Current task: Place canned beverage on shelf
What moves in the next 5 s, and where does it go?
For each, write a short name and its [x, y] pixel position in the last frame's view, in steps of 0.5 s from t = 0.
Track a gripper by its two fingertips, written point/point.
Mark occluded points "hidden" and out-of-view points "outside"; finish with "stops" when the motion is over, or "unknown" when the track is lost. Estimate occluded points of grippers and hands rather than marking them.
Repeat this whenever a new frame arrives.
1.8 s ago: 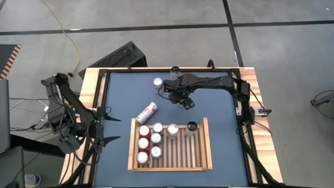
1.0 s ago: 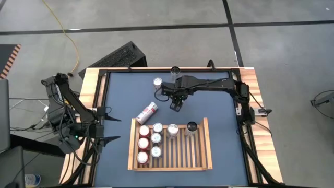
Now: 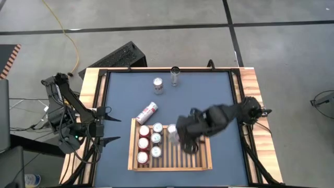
robot's right gripper: [182, 137]/[185, 127] [179, 149]/[183, 139] [177, 149]/[180, 140] [173, 149]/[176, 140] [172, 149]/[174, 139] [173, 148]/[174, 138] [174, 147]/[174, 137] [175, 149]/[175, 140] [175, 148]/[175, 139] [175, 147]/[176, 138] [173, 149]/[174, 137]

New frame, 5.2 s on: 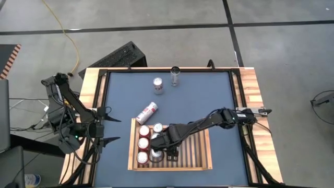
robot's right gripper: [173, 151]/[174, 138] [176, 149]/[178, 137] [178, 151]/[181, 138] [180, 151]/[181, 147] [180, 147]/[180, 146] [178, 145]/[178, 145] [178, 144]/[178, 144] [174, 111]/[175, 109] [155, 90]/[157, 80] [155, 85]/[157, 75] [154, 85]/[157, 75]

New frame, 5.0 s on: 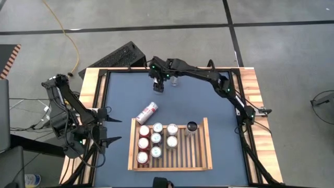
silver can with red lettering: [158, 86] [158, 86] [159, 85] [162, 83] [168, 108] [173, 146] hidden hidden hidden hidden hidden
robot's right gripper: [154, 85]/[157, 75] [156, 88]/[158, 77] [156, 87]/[158, 80] [159, 86]/[161, 79] [170, 105]/[172, 96] [174, 150]/[176, 139] [171, 164]/[173, 154] [169, 160]/[171, 150] [169, 163]/[171, 153] [170, 160]/[172, 150] [172, 161]/[174, 150]

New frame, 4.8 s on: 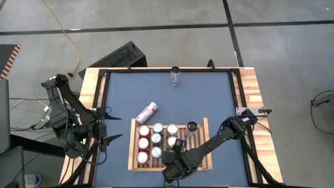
robot's right gripper: [172, 159]/[174, 149] [172, 162]/[174, 151] [172, 163]/[175, 151] [175, 161]/[179, 148] [176, 160]/[180, 147] [182, 162]/[185, 153] [178, 160]/[180, 157] [180, 161]/[181, 158] [176, 124]/[177, 119] [178, 85]/[180, 74] [160, 87]/[160, 76]

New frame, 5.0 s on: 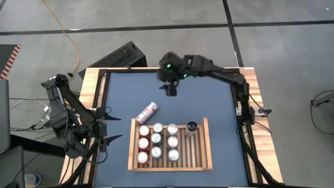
slim white and red can: [147, 113] [147, 113] [147, 113] [147, 113] [146, 109] [143, 98] [141, 87] [139, 80] [138, 77] stops
robot's left gripper: [122, 121]/[123, 135] [122, 121]/[122, 135] [121, 119]/[122, 133] [121, 119]/[122, 133] [121, 118]/[123, 133] [121, 116]/[123, 130] [123, 110]/[126, 124] [131, 85]/[135, 97] [130, 66]/[135, 73] [132, 72]/[136, 78] [129, 75]/[132, 82]
robot's right gripper: [160, 87]/[160, 76] [153, 107]/[149, 97] [152, 113]/[148, 105] [154, 113]/[150, 106] [152, 109]/[151, 106] [147, 97]/[146, 96] [152, 90]/[153, 82] [172, 83]/[174, 73] [177, 91]/[179, 80] [180, 95]/[182, 85] [180, 96]/[182, 85]

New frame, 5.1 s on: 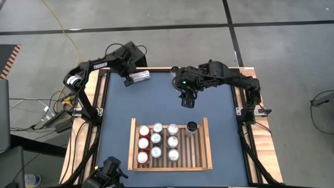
slim white and red can: [138, 77] [138, 77] [139, 78] [139, 79] [139, 87] [138, 97] [136, 102] [141, 101] [149, 99] [152, 99] [152, 98]
robot's left gripper: [129, 76]/[132, 83] [128, 78]/[131, 83] [121, 77]/[124, 83] [123, 68]/[122, 76] [134, 70]/[127, 75] [134, 82]/[126, 84] [135, 85]/[126, 87] [144, 84]/[135, 87] [148, 85]/[140, 91] [154, 91]/[151, 102] [155, 91]/[154, 101]
robot's right gripper: [180, 96]/[182, 86] [180, 98]/[181, 88] [180, 103]/[181, 92] stops

